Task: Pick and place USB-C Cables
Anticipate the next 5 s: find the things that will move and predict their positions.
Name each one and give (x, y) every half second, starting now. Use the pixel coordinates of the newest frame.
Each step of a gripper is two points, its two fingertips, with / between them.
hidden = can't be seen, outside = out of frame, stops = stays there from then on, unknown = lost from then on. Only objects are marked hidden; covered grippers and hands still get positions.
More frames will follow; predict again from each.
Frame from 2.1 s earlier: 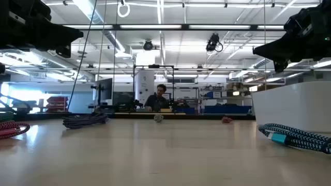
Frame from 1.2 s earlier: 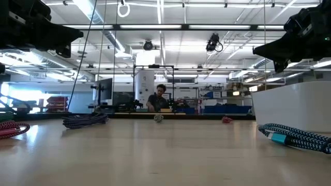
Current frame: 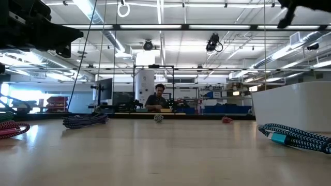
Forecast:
black-and-white braided cable: (158, 118) (158, 118) (158, 118) (158, 118) (158, 118) (158, 115) (157, 100) (214, 90) (272, 79) (318, 70) hidden
robot's right gripper: outside (181, 12)/(182, 13) (150, 72)/(157, 77) (156, 116)/(166, 118) (154, 115)/(165, 117) (152, 124)/(162, 125) (157, 98)/(158, 98) (188, 19)/(189, 20) (284, 20)/(285, 20) outside outside

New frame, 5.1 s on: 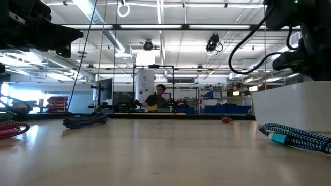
teal-and-black braided cable: (299, 138) (299, 138) (299, 138) (299, 138) (299, 138) (299, 138) (299, 138) (294, 113) (287, 75) hidden (294, 24)
robot's right gripper: outside outside (263, 30)/(272, 36) outside outside outside (330, 146)/outside outside (275, 4)/(276, 6) outside (310, 20)/(311, 20)

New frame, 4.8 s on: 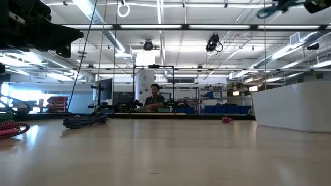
teal-and-black braided cable: (287, 6) (306, 51) hidden hidden hidden hidden hidden hidden hidden hidden hidden
robot's right gripper: (284, 9)/(285, 10) (318, 52)/(319, 52) (304, 99)/(305, 99) (308, 113)/(314, 113) (277, 75)/(285, 77) outside outside outside outside outside outside

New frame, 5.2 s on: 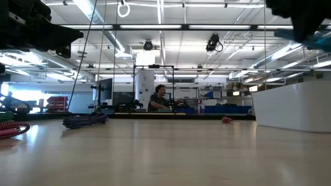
red braided cable: (227, 120) (227, 120) (227, 120) (227, 120) (227, 120) (227, 120) (228, 117) (240, 69) (276, 52) (314, 71) hidden
robot's right gripper: (303, 43)/(305, 44) (293, 103)/(294, 103) (307, 114)/(315, 115) (262, 63)/(270, 66) (210, 68)/(219, 72) (215, 111)/(231, 113) (220, 122)/(226, 122) (216, 71)/(217, 72) (284, 41)/(285, 42) (284, 96)/(285, 96) (278, 113)/(280, 114)

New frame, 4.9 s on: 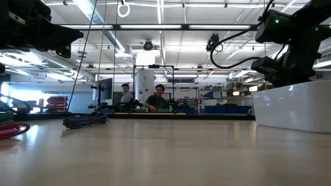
dark purple braided cable: (83, 118) (83, 118) (83, 118) (83, 118) (83, 118) (83, 118) (83, 118) (83, 118) (83, 118) (103, 97) (150, 45)
robot's left gripper: (80, 34)/(79, 33) (81, 34)/(79, 33) (81, 34)/(79, 33) outside outside (101, 24)/(101, 24) (84, 75)/(85, 75) (83, 103)/(90, 103) (82, 117)/(86, 118) (101, 108)/(102, 108) (160, 37)/(160, 37)
robot's right gripper: (281, 112)/(283, 112) (277, 116)/(283, 118) (267, 59)/(274, 64) (224, 23)/(228, 29) (216, 38)/(221, 44) (211, 39)/(215, 44) (210, 38)/(215, 44) (210, 37)/(215, 43) (210, 34)/(215, 40) (213, 34)/(217, 40) (196, 27)/(200, 36)

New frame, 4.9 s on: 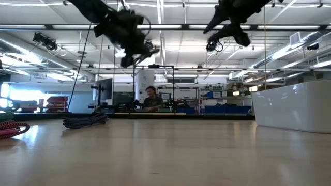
dark purple braided cable: (145, 55) (171, 3) (170, 2) (170, 4) (173, 5) (228, 27) (303, 60) (322, 75) hidden hidden hidden
robot's left gripper: (151, 54)/(151, 53) outside outside outside (175, 1)/outside (168, 25)/(168, 16) (162, 34)/(163, 25) (162, 34)/(163, 25) (162, 34)/(163, 25) (162, 34)/(163, 24) (158, 28)/(158, 19)
robot's right gripper: (204, 34)/(209, 41) (178, 6)/(181, 23) outside/(173, 16) outside/(174, 10) outside/(165, 6) (209, 35)/(210, 37) (328, 69)/outside outside (322, 96)/(326, 96) (328, 105)/outside (276, 70)/(285, 73)

